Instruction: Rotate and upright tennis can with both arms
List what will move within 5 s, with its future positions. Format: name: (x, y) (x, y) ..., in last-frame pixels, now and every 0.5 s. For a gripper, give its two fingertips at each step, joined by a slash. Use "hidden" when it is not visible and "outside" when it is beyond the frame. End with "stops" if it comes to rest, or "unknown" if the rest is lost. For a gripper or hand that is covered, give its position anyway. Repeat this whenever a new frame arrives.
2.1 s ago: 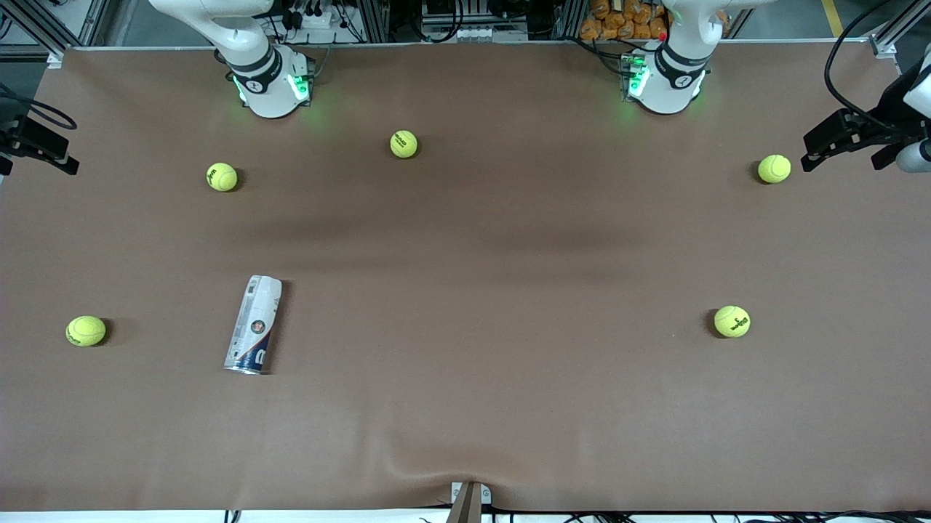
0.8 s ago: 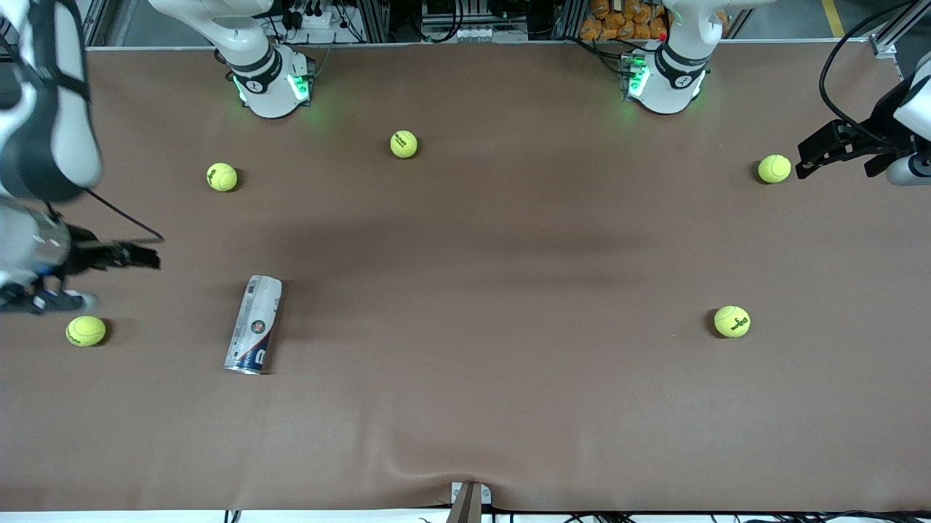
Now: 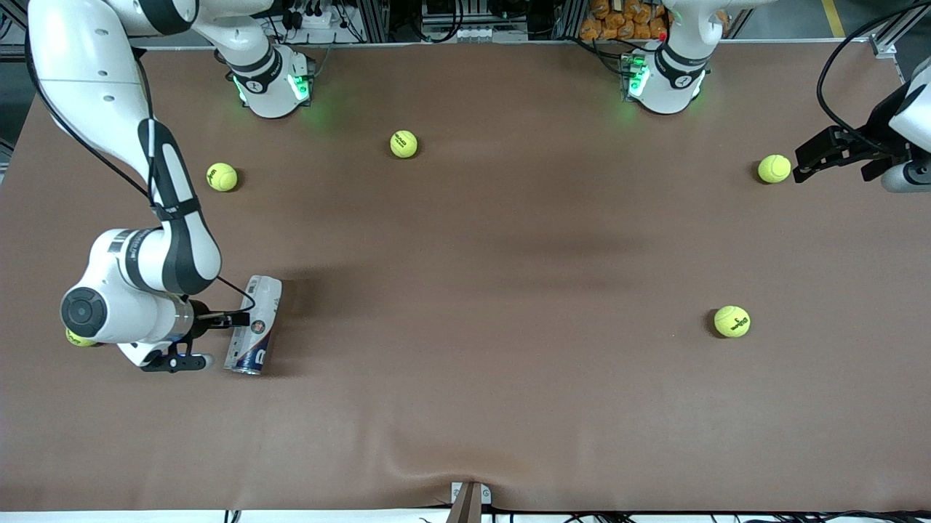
white and blue tennis can: (253, 324) (259, 325) (256, 320) (256, 321) (270, 328) (307, 331) (355, 320) (402, 309) (428, 303) (432, 303) (436, 302)
robot's right gripper: (207, 323)/(245, 321) (223, 322)/(259, 322) (233, 322)/(268, 322) (241, 322)/(272, 322) (258, 336)/(283, 330) (297, 342)/(321, 325) (359, 325)/(377, 301) (414, 328)/(420, 299) (431, 319)/(433, 290) (442, 319)/(441, 287) (446, 317)/(445, 285)

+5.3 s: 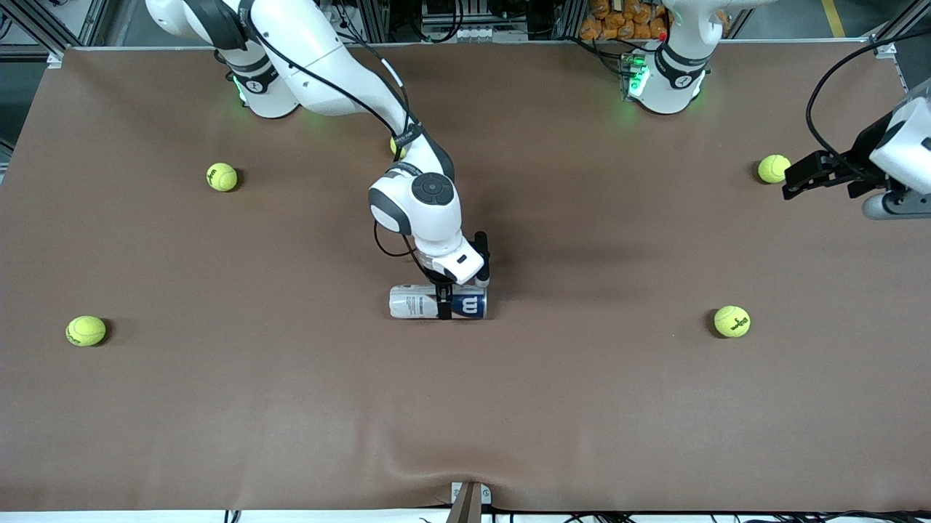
white and blue tennis can: (438, 302) (438, 308) (438, 314) (438, 320) (438, 320) (438, 320) (438, 320) (440, 317) (454, 301) (483, 268) (499, 239)
robot's left gripper: (787, 195)/(847, 193) (746, 212)/(797, 213) (645, 278)/(680, 278) (556, 325)/(575, 312) (515, 333)/(529, 317) (497, 329)/(507, 316) (482, 322)/(489, 314) (465, 314)/(466, 313) (484, 304)/(486, 304) (524, 249)/(527, 249) (487, 219)/(489, 220)
robot's right gripper: (446, 318)/(446, 285) (441, 307)/(444, 273) (427, 306)/(440, 270) (304, 358)/(339, 325) (256, 351)/(298, 327) (132, 275)/(180, 263) (76, 223)/(126, 222) (57, 196)/(110, 198) (36, 182)/(89, 185) (25, 173)/(84, 177) (25, 178)/(86, 177)

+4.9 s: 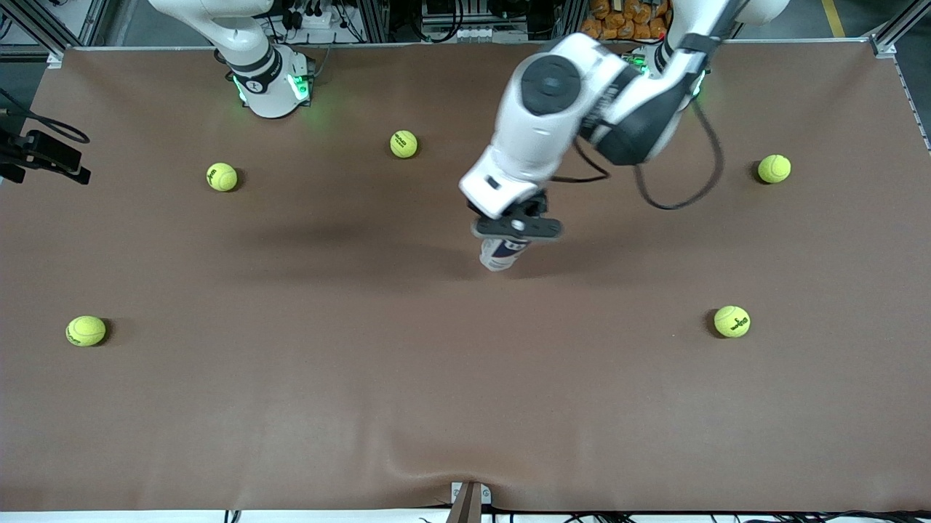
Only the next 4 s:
white and blue tennis can: (506, 241) (489, 243) stops
robot's left gripper: (496, 223)/(499, 223) (461, 231)/(464, 232) (444, 238)/(477, 244) (528, 220)/(586, 224) (772, 214)/(844, 218) (819, 214)/(888, 216) (762, 213)/(824, 216) (757, 208)/(819, 212) (769, 200)/(832, 203)

